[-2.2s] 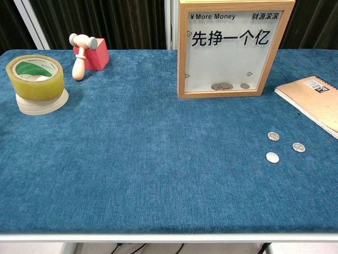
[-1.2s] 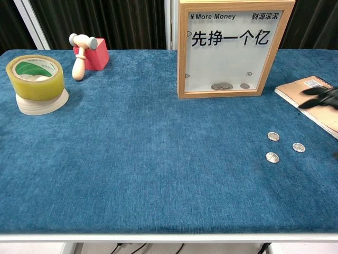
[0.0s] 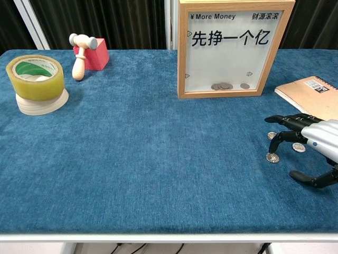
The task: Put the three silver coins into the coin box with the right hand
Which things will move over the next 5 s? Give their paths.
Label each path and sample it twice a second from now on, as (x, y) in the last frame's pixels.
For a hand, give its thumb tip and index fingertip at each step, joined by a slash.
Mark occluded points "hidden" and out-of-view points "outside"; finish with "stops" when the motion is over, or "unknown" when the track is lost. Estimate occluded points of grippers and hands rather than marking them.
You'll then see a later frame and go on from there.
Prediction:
silver coin: (273, 158) (273, 158) (277, 160) (278, 159) (284, 161) (284, 159) (284, 159) (288, 154) (291, 144) hidden hidden
right robot hand: (290, 174)/(271, 152) (288, 173)/(268, 154) (286, 170)/(271, 158) (286, 168)/(274, 159) (285, 165)/(281, 160) (286, 164)/(281, 159) (287, 163)/(283, 158) (289, 156)/(288, 152) (294, 147)/(293, 142) outside outside

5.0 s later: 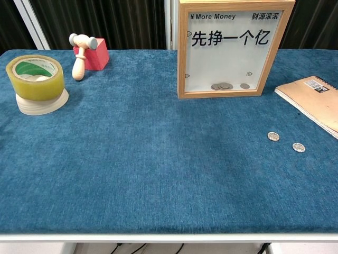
robot's right hand: outside outside outside outside outside outside outside outside outside outside (321, 124)

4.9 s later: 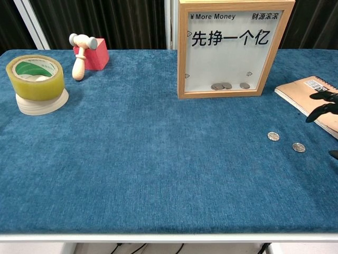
silver coin: (299, 148) (299, 148) (299, 148) (299, 148) (299, 148) (299, 147) (300, 147) (302, 147) (304, 148) (304, 147) (305, 142)
right robot hand: (330, 152)/(307, 121) (322, 156)/(302, 132) (318, 160)/(300, 138) (315, 161)/(298, 142) (313, 161)/(297, 145) (310, 159)/(296, 146) (307, 156)/(296, 146) (305, 153)/(297, 146) (303, 150)/(299, 146) (305, 148)/(296, 140) (307, 141)/(303, 141)

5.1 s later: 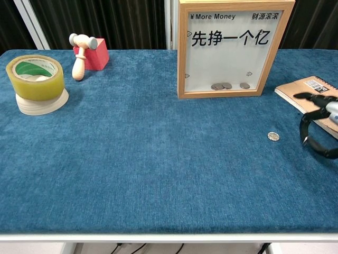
silver coin: (305, 141) hidden hidden hidden hidden hidden hidden (228, 85) stops
right robot hand: (307, 140)/(304, 141) outside outside outside outside outside (257, 2)/(252, 0) (257, 4)/(251, 0) outside outside (305, 132)/(287, 110)

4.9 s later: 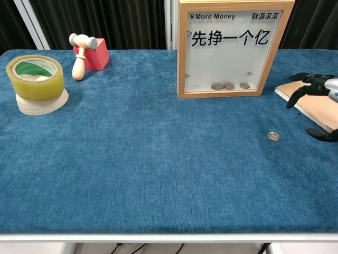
right robot hand: (307, 130)/(288, 107) (296, 141)/(280, 120) (291, 146)/(275, 126) (286, 147)/(270, 129) (286, 145)/(272, 132) (284, 145)/(271, 134) (282, 145)/(270, 135) (280, 142)/(273, 136) (279, 138)/(275, 134) (280, 137)/(275, 132) (282, 135)/(278, 131)

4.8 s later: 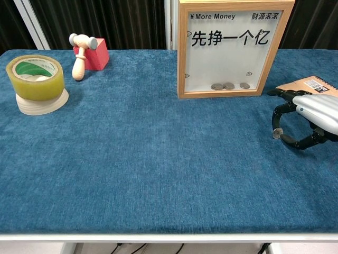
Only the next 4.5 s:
silver coin: (278, 133) (281, 133) (299, 79) hidden hidden hidden hidden hidden (220, 86) (220, 86)
right robot hand: (281, 136)/(276, 131) (283, 133)/(281, 131) (303, 81)/(299, 76) outside outside outside (248, 1)/(244, 0) (249, 2)/(243, 0) outside outside

